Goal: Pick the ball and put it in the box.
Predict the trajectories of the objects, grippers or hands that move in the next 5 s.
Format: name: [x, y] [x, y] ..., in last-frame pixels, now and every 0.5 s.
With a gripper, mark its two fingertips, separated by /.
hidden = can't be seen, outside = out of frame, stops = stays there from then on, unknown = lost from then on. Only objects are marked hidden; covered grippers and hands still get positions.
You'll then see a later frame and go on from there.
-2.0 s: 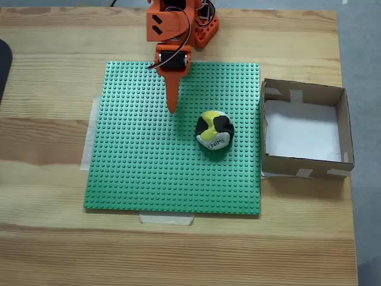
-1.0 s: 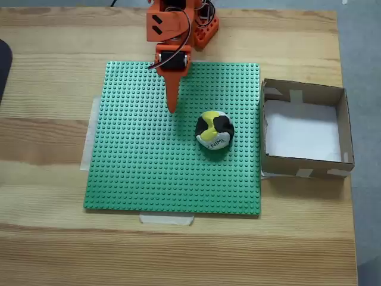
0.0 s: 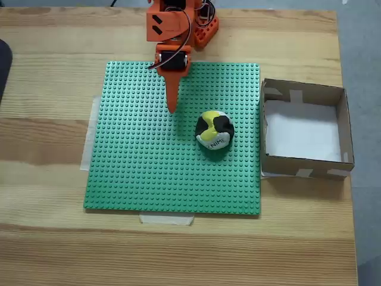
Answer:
orange robot gripper: [172, 113]/[173, 110] [172, 113]/[173, 110] [172, 113]/[173, 110] [171, 112]/[172, 110] [170, 112]/[170, 109] [168, 107]/[169, 106] [165, 105]/[166, 103] [175, 110]/[175, 107] [195, 119]/[193, 109] [211, 126]/[206, 107] [219, 129]/[212, 107]

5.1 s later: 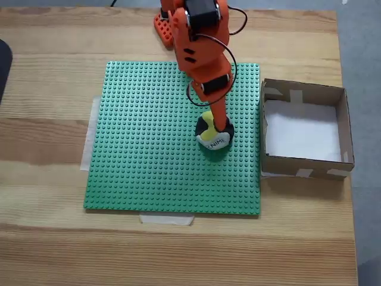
orange robot gripper: [221, 130]/[213, 107] [223, 135]/[214, 109] [227, 141]/[217, 113] [227, 143]/[217, 115] [227, 143]/[217, 115] [226, 143]/[217, 115] [223, 142]/[215, 115] [221, 139]/[214, 116] [220, 136]/[214, 117] [218, 131]/[214, 118] [216, 122]/[214, 116]

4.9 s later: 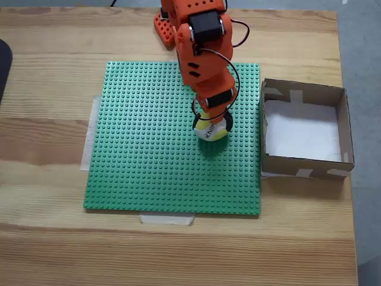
yellow, black and white ball: [213, 123] [220, 122] [241, 117] [267, 108] [285, 104] [306, 109] [308, 117] [310, 121] [305, 133] stops
orange robot gripper: [215, 123]/[213, 116] [222, 120]/[220, 114] [243, 114]/[240, 109] [270, 104]/[265, 100] [288, 99]/[283, 96] [309, 104]/[303, 102] [312, 112]/[306, 109] [321, 114]/[307, 108] [331, 113]/[307, 103] [318, 104]/[294, 94] [280, 104]/[260, 92]

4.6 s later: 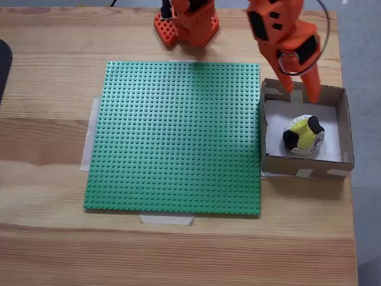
orange robot gripper: [314, 102]/[291, 92] [271, 104]/[252, 91] [228, 105]/[214, 91] [199, 108]/[194, 95] [182, 111]/[181, 100] [174, 111]/[174, 104] [171, 114]/[172, 109] [170, 111]/[171, 108] [171, 110]/[171, 108] [171, 112]/[172, 110] [172, 114]/[173, 111]

